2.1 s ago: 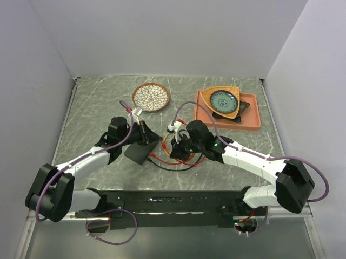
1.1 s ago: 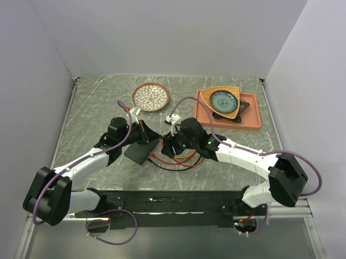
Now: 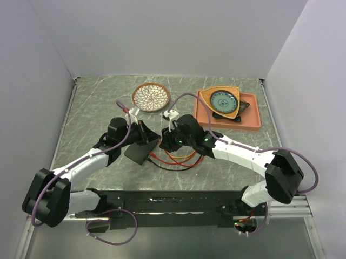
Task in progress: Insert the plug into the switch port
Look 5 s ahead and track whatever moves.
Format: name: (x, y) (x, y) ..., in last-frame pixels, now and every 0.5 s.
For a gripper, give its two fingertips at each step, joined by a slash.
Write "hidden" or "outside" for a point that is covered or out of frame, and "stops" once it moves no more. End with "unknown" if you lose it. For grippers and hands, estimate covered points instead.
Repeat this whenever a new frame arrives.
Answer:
robot's left gripper: (160, 136)/(160, 136) (160, 136)/(160, 136) (156, 136)/(160, 136) (148, 134)/(160, 131) (135, 134)/(147, 127) (125, 137)/(137, 128) (126, 139)/(138, 130) (130, 140)/(141, 131) (135, 139)/(145, 133) stops
robot's right gripper: (160, 147)/(163, 144) (162, 145)/(163, 145) (163, 145)/(163, 144) (166, 147)/(167, 146) (166, 152)/(166, 151) (162, 152)/(163, 151) (159, 153)/(160, 153) stops

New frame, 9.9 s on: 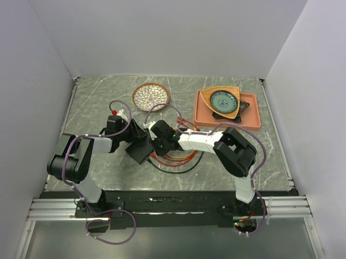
robot's left gripper: (141, 137)/(147, 135) (141, 137)/(147, 135) (142, 138)/(147, 135) (144, 138)/(150, 136) (146, 138)/(152, 136) stops

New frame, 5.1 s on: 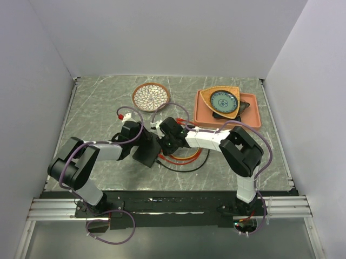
yellow network cable: (183, 143) (183, 143) (182, 143) (181, 143) (181, 144) (181, 144) (181, 144) (181, 144) (182, 143) (187, 140) (188, 131)
robot's left gripper: (147, 138)/(153, 136) (146, 140)/(153, 136) (142, 143)/(152, 138) (137, 144)/(149, 137) (127, 140)/(139, 132) (121, 132)/(134, 124) (117, 98)/(131, 90) (124, 111)/(137, 101) stops
robot's right gripper: (163, 153)/(164, 153) (163, 154)/(163, 153) (159, 156)/(161, 154) (143, 144)/(148, 138) (142, 140)/(153, 130) (163, 127)/(179, 122) (173, 125)/(190, 124) (165, 134)/(180, 135) (164, 135)/(175, 136) (172, 136)/(172, 136) (160, 123)/(160, 123)

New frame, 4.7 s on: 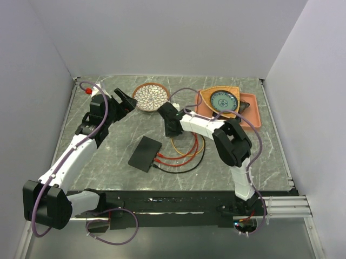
yellow network cable: (188, 140) (189, 122) (212, 105) (216, 145) (194, 141) (190, 142) (189, 142) (191, 142) (192, 139) (192, 136) (179, 137)
robot's left gripper: (122, 110)/(135, 100) (122, 111)/(135, 101) (123, 110)/(136, 100) (128, 110)/(140, 101) (129, 111)/(141, 102) (129, 111)/(141, 102) (129, 112)/(142, 103) (128, 112)/(141, 103) (129, 111)/(142, 102) (138, 105)/(150, 100) (153, 105)/(162, 105)
robot's right gripper: (171, 136)/(171, 136) (158, 110)/(158, 110) (198, 100)/(198, 100) (194, 141)/(194, 141) (178, 144)/(178, 144) (169, 145)/(184, 137) (167, 145)/(180, 140) (171, 144)/(171, 144) (174, 134)/(174, 134) stops

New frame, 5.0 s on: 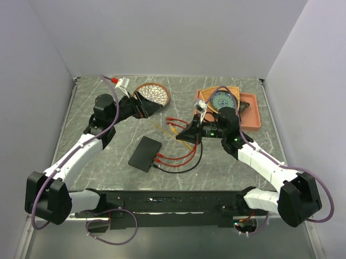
yellow network cable: (178, 138) (182, 138) (182, 138) (183, 137) (178, 132) (173, 126) (171, 127) (172, 127) (171, 127) (170, 128) (182, 124)
robot's left gripper: (154, 105)/(163, 105) (165, 112)/(170, 115) (173, 117)/(175, 121) (176, 119)/(176, 119) (174, 115)/(175, 115) (169, 104)/(169, 104) (166, 103)/(166, 103) (166, 103)/(166, 103) (167, 105)/(167, 104) (166, 103)/(166, 103) (157, 103)/(167, 100)
robot's right gripper: (176, 136)/(176, 136) (178, 135)/(178, 135) (178, 133)/(178, 133) (178, 132)/(178, 132) (181, 129)/(185, 120) (181, 121)/(191, 109) (170, 116)/(181, 105) (169, 114)/(176, 108) (168, 112)/(172, 109) (168, 110)/(168, 110) (181, 106)/(181, 106)

